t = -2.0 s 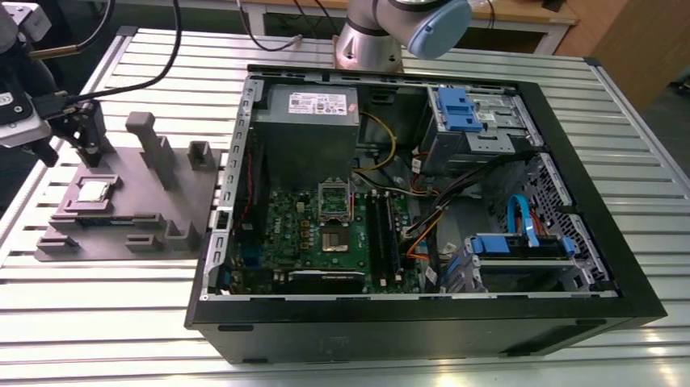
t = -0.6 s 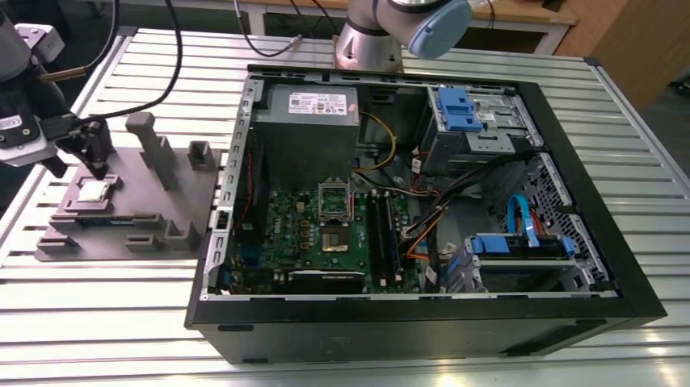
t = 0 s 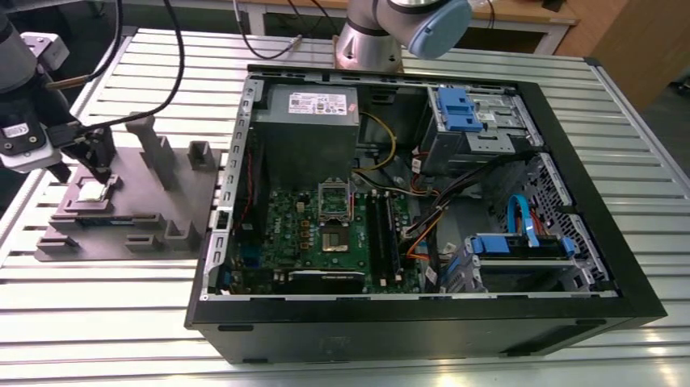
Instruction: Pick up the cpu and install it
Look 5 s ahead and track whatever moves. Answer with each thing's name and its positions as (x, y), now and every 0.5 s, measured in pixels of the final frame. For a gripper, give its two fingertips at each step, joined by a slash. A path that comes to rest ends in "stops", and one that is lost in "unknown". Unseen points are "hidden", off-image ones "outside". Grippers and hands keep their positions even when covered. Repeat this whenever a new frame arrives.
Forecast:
gripper: (107, 185)/(71, 184) (109, 188)/(73, 187) (110, 190)/(75, 190) (110, 191)/(75, 191) (110, 191)/(75, 191) (112, 191)/(72, 190) (115, 192)/(71, 191) (117, 196)/(73, 195) stops

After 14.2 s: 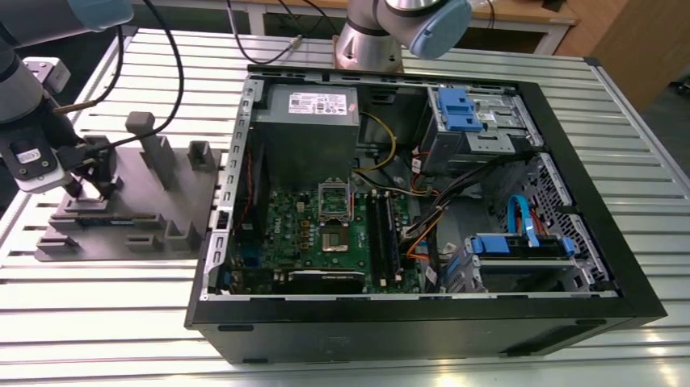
silver CPU chip: (92, 190) (89, 187) (87, 185) (84, 182) stops
gripper: (109, 198)/(83, 199) (107, 196)/(81, 196) (105, 193)/(78, 193) (103, 190)/(76, 191) stops

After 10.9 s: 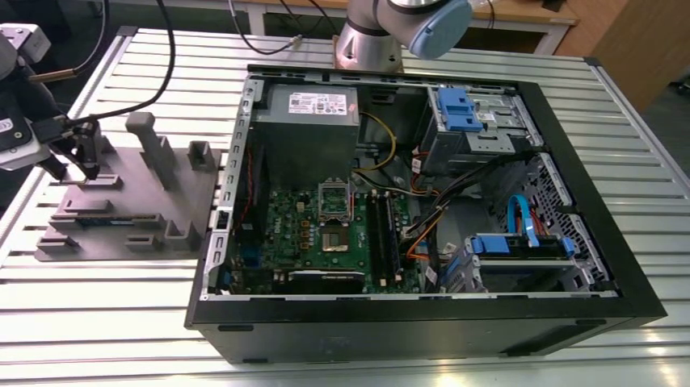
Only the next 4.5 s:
silver CPU chip: (75, 172) (75, 171) (74, 170) (74, 169) (73, 168) (69, 165) (66, 162) (64, 159) (62, 156) (60, 154)
gripper: (95, 181)/(67, 182) (95, 181)/(67, 181) (95, 181)/(67, 181) (94, 180)/(66, 181) (93, 178)/(64, 179) (90, 175)/(61, 175) (87, 171)/(57, 171) (84, 167)/(54, 168) (82, 165)/(52, 165) (80, 162)/(50, 163)

